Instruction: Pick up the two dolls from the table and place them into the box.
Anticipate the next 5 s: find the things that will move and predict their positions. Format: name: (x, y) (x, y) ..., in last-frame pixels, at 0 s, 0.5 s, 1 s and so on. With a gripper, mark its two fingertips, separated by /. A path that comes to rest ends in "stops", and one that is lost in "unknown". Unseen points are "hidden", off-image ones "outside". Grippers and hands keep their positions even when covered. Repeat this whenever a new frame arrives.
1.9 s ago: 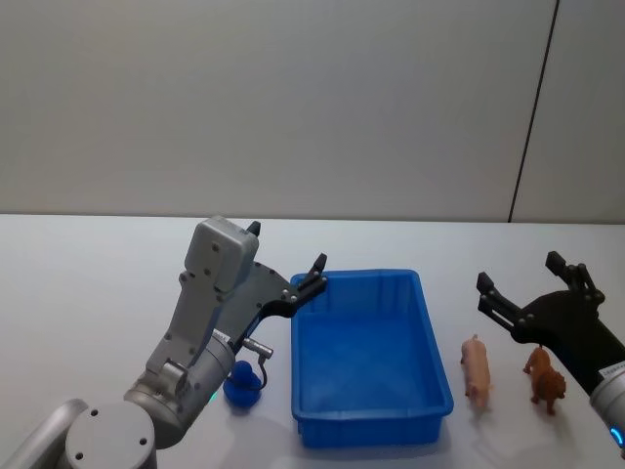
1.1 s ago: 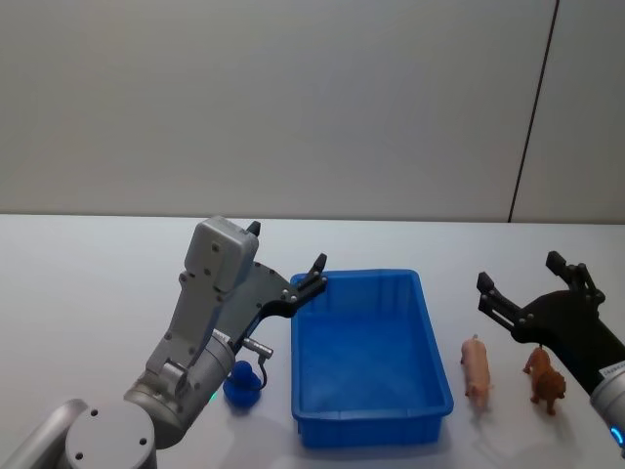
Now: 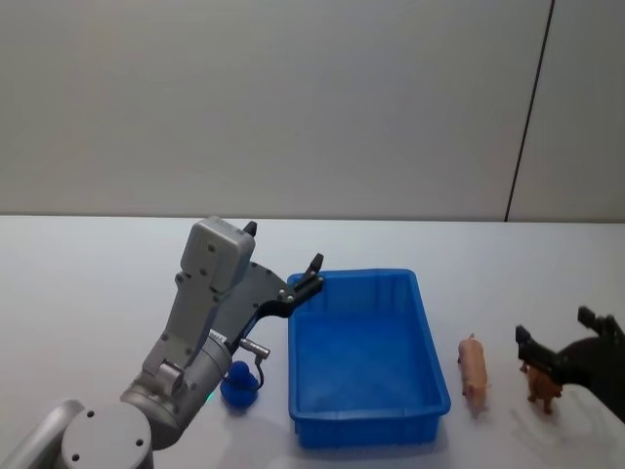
brown toy lion: (543, 379) (543, 379) (543, 379) (543, 379) (540, 353) (537, 328) (488, 338) (428, 358) (387, 374) (375, 383) (375, 383)
robot's right gripper: (518, 333)/(576, 314) (523, 380)/(581, 362) (524, 399)/(581, 382) (525, 388)/(570, 377) (531, 381)/(555, 376) (525, 350)/(550, 343) (484, 301)/(509, 290) (410, 309)/(432, 296) (365, 331)/(404, 303) (384, 327)/(433, 295) (424, 334)/(476, 306)

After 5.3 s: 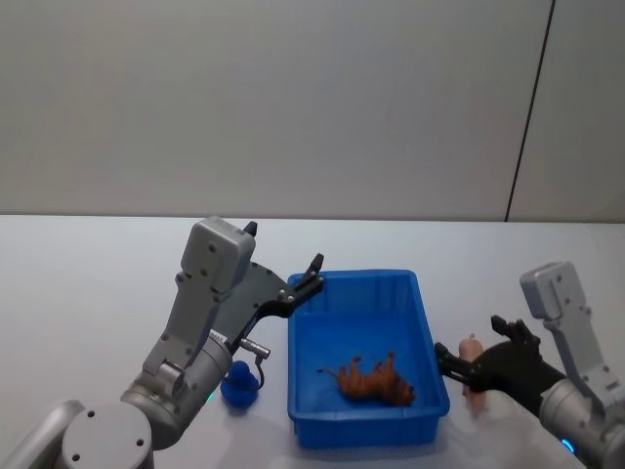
pink toy pig: (475, 372) (475, 372) (475, 372) (475, 372) (475, 364) (448, 356) (414, 347) (381, 339) (374, 335) (368, 331) (361, 327)
robot's right gripper: (438, 352)/(490, 325) (450, 379)/(502, 353) (449, 388)/(501, 364) (447, 390)/(486, 372) (462, 385)/(481, 377) (466, 355)/(485, 347) (435, 313)/(455, 303) (385, 307)/(410, 290) (365, 309)/(412, 277) (403, 306)/(452, 274) (424, 308)/(473, 276)

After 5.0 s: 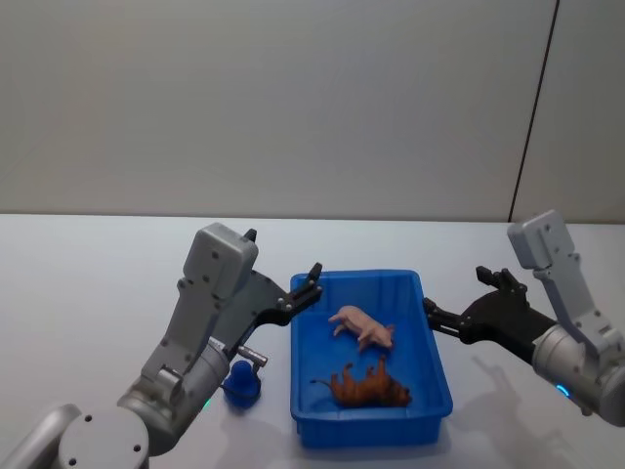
blue toy duck: (240, 385) (240, 385) (240, 385) (240, 385) (239, 384) (237, 382) (237, 377) (240, 355) (243, 333) (272, 335) (301, 337)
robot's left gripper: (249, 233)/(310, 265) (225, 273)/(285, 302) (205, 317)/(262, 343) (203, 344)/(253, 374) (208, 363)/(252, 397) (212, 367)/(250, 399) (220, 373)/(241, 391) (217, 375)/(235, 390) (229, 333)/(244, 345) (283, 267)/(294, 276) (324, 221)/(358, 251)

